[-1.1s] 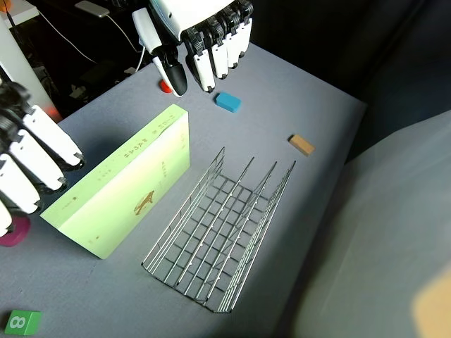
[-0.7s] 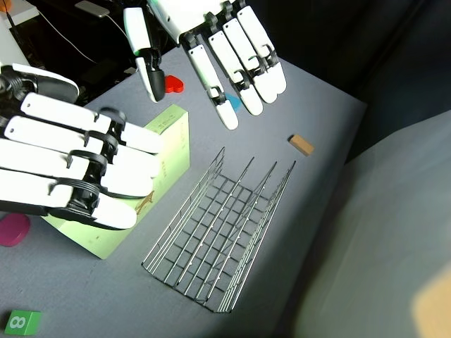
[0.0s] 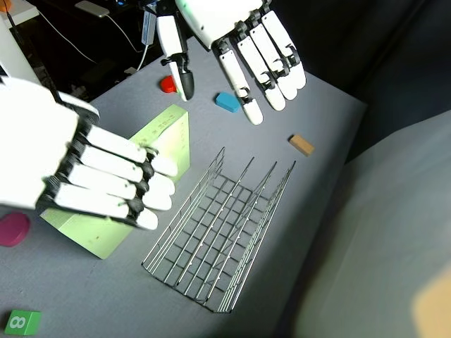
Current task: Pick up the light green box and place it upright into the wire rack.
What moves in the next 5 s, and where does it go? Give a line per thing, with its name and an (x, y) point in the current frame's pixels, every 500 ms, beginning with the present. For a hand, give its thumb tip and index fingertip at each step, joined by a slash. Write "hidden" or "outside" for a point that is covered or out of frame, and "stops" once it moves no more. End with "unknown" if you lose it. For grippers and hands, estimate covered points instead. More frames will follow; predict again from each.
light green box: (125, 180) (125, 180) (125, 180) (125, 180) (125, 182) (120, 178) (122, 178) (141, 182) (167, 181) (180, 194) (193, 197)
left white robot hand: (97, 118)/(176, 170) (103, 127)/(185, 168) (109, 135)/(193, 165) (115, 142)/(197, 164) (122, 146)/(177, 164) (123, 145)/(159, 160) (123, 136)/(170, 150) (140, 132)/(194, 144) (168, 134)/(220, 146) (183, 151)/(227, 164) (196, 162)/(230, 176)
right white robot hand: (187, 99)/(258, 124) (200, 93)/(270, 115) (212, 87)/(281, 107) (222, 82)/(291, 100) (225, 80)/(293, 97) (227, 78)/(296, 94) (228, 75)/(295, 92) (228, 73)/(293, 90) stops

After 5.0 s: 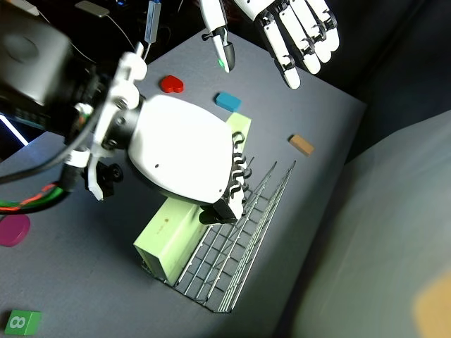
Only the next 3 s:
left white robot hand: (197, 163)/(230, 177) (198, 170)/(230, 184) (196, 175)/(227, 189) (191, 174)/(240, 189) (171, 170)/(243, 192) (130, 161)/(225, 199) (82, 155)/(127, 205)
right white robot hand: (229, 71)/(296, 88) (229, 71)/(296, 88) (229, 72)/(296, 88) (228, 71)/(295, 88) (226, 72)/(293, 88) (221, 73)/(288, 89) (210, 73)/(263, 84)

